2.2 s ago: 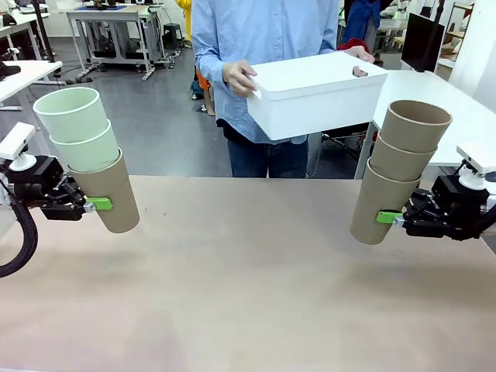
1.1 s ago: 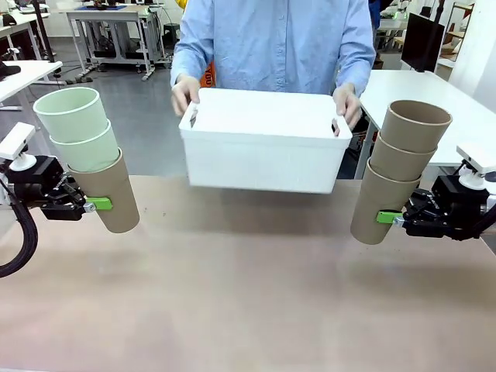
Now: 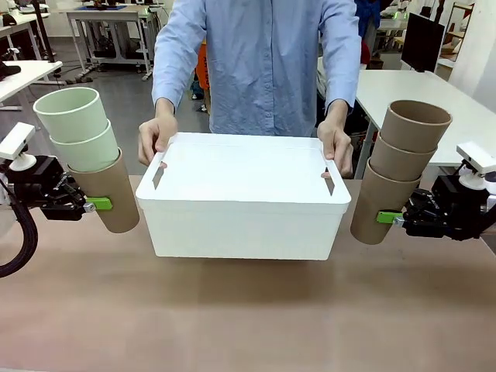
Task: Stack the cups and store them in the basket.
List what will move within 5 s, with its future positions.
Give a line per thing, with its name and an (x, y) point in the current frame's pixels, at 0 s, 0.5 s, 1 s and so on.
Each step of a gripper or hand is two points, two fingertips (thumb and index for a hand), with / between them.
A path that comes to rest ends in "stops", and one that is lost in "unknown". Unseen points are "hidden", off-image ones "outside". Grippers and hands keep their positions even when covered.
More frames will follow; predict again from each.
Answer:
white plastic basket: (243, 196) (245, 198) (245, 198) (246, 198) (248, 197) (248, 196) (249, 196) (251, 196) (252, 196) (254, 197) (256, 199)
stack of brown cups: (398, 169) (398, 169) (398, 169) (398, 169) (398, 169) (413, 130) (386, 120) (327, 134) (293, 146) (290, 153) (266, 169)
hand on the left: (160, 150)/(151, 163) (160, 153)/(152, 166) (161, 148)/(153, 161) (162, 142)/(154, 156) (170, 133)/(161, 148) (175, 127)/(166, 142) (179, 125)/(170, 140) (182, 126)/(173, 141) (184, 126)/(175, 141) (186, 128)/(176, 142) (188, 130)/(179, 145)
hand on the right: (329, 157)/(338, 172) (332, 157)/(341, 170) (333, 165)/(342, 179) (334, 174)/(342, 187) (338, 184)/(345, 196) (339, 189)/(346, 200) (339, 191)/(346, 202) (340, 192)/(347, 204) (340, 193)/(347, 205) (342, 194)/(350, 206) (346, 197)/(354, 209)
robot's right gripper: (366, 191)/(377, 215) (366, 191)/(377, 215) (366, 191)/(377, 215) (366, 191)/(377, 215) (366, 191)/(377, 215) (374, 173)/(385, 196) (381, 131)/(392, 151) (330, 148)/(330, 171) (312, 170)/(310, 195) (315, 172)/(314, 196) (288, 177)/(287, 197)

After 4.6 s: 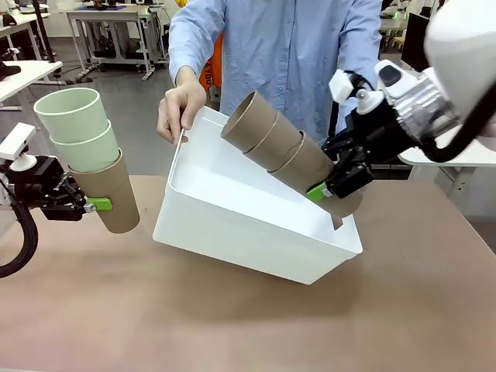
white plastic basket: (254, 197) (257, 199) (256, 199) (255, 199) (251, 199) (248, 199) (250, 199) (255, 196) (262, 192) (263, 189) (264, 187)
stack of brown cups: (289, 154) (260, 173) (254, 200) (253, 208) (254, 215) (260, 225) (261, 230) (264, 225) (268, 217) (269, 213) (268, 210)
hand on the left: (187, 128)/(177, 143) (188, 130)/(179, 146) (188, 130)/(179, 146) (187, 130)/(178, 145) (183, 133)/(174, 148) (181, 136)/(173, 151) (180, 136)/(171, 151) (177, 137)/(169, 152) (173, 140)/(165, 153) stops
hand on the right: (343, 195)/(350, 206) (346, 198)/(355, 209) (346, 198)/(354, 209) (345, 196)/(354, 209) (341, 197)/(349, 209) (338, 199)/(346, 210) (340, 195)/(348, 207) (347, 182)/(356, 195) (355, 164)/(365, 178) (356, 156)/(366, 171) (357, 149)/(367, 163)
robot's right gripper: (311, 173)/(310, 197) (283, 182)/(282, 202) (269, 213)/(270, 234) (269, 218)/(270, 240) (268, 219)/(268, 244) (268, 209)/(268, 234) (306, 165)/(309, 187) (382, 132)/(398, 149) (400, 139)/(419, 161) stops

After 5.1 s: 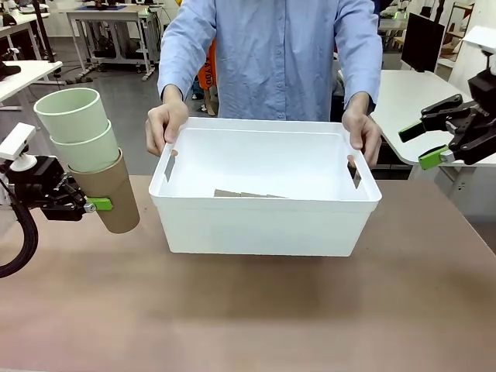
stack of brown cups: (268, 209) (267, 208) (244, 219) (237, 221) (235, 221) (233, 223) stops
stack of green and brown cups: (91, 157) (91, 157) (90, 156) (84, 115) (97, 72) (180, 72) (232, 102) (237, 109) (259, 137) (263, 156) (264, 168)
hand on the left: (170, 141)/(162, 153) (173, 162)/(166, 174) (173, 170)/(167, 181) (172, 171)/(166, 182) (171, 171)/(165, 182) (168, 172)/(162, 183) (165, 173)/(159, 184) stops
hand on the right: (357, 148)/(367, 162) (357, 122)/(370, 137) (353, 119)/(366, 136) (352, 119)/(363, 137) (351, 120)/(363, 138) (351, 123)/(363, 141) (349, 125)/(361, 143) stops
robot's left gripper: (112, 203)/(126, 176) (112, 203)/(126, 176) (111, 204)/(126, 177) (85, 175)/(105, 151) (92, 117)/(113, 97) (164, 117)/(174, 99) (220, 144)/(222, 126) (220, 146)/(222, 128) (242, 175)/(244, 155) (247, 187)/(247, 167) (248, 197)/(246, 178)

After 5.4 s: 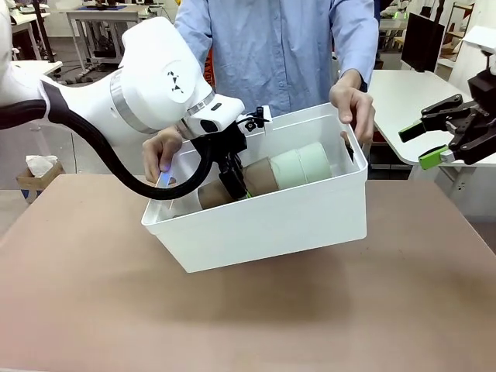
white plastic basket: (261, 188) (263, 191) (263, 188) (267, 186) (267, 174) (269, 169) (273, 158) (277, 125) (277, 113) (278, 109) (286, 104)
stack of brown cups: (229, 221) (234, 222) (234, 219) (238, 215) (237, 198) (241, 192) (243, 187) hidden hidden hidden hidden
stack of green and brown cups: (265, 177) (252, 190) (248, 193) (250, 192) (246, 174) (250, 170) (254, 159) (263, 127) (267, 112) (267, 108) (277, 104)
hand on the left: (164, 170)/(157, 182) (169, 174)/(162, 184) (169, 170)/(163, 181) (174, 162)/(167, 173) (176, 126)/(168, 139) (179, 125)/(171, 137) (186, 114)/(179, 125) (205, 86)/(199, 97) (215, 79)/(210, 89) (216, 77)/(212, 87) (224, 75)/(222, 86)
hand on the right: (346, 122)/(358, 139) (345, 129)/(357, 146) (344, 126)/(357, 144) (353, 129)/(364, 145) (360, 134)/(370, 150) (362, 127)/(372, 143) (360, 116)/(371, 131) (351, 91)/(360, 104) (339, 85)/(347, 95) (336, 80)/(344, 90) (335, 72)/(343, 80)
robot's left gripper: (250, 206)/(248, 187) (252, 202)/(249, 180) (234, 170)/(234, 149) (156, 109)/(170, 96) (77, 105)/(98, 94) (67, 118)/(91, 104) stops

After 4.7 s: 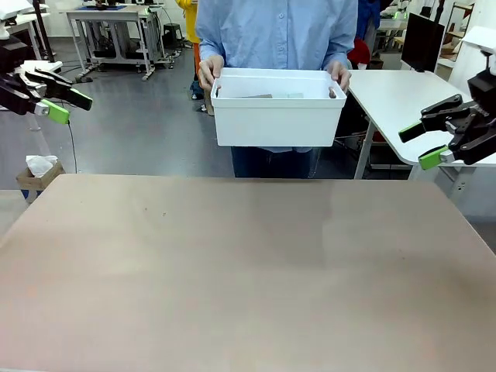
white plastic basket: (278, 107) (291, 102) (347, 84) (371, 72) (394, 65) (416, 79) (427, 89) stops
stack of green and brown cups: (267, 106) (284, 103) (343, 82) hidden hidden hidden hidden hidden hidden hidden hidden
hand on the left: (216, 76)/(213, 87) (229, 74)/(229, 86) (316, 74)/(310, 80) (365, 64)/(360, 70) (410, 58)/(405, 65) (439, 75)/(436, 82) (450, 86)/(446, 93) (439, 88)/(437, 97) (381, 112)/(379, 122) (332, 138)/(326, 144) (332, 148)/(325, 154)
hand on the right: (335, 78)/(343, 88) (336, 68)/(344, 74) (361, 46)/(370, 49) (361, 37)/(370, 41) (366, 33)/(374, 37) (392, 48)/(400, 52) (402, 58)/(410, 62) (391, 63)/(398, 63) outside outside outside

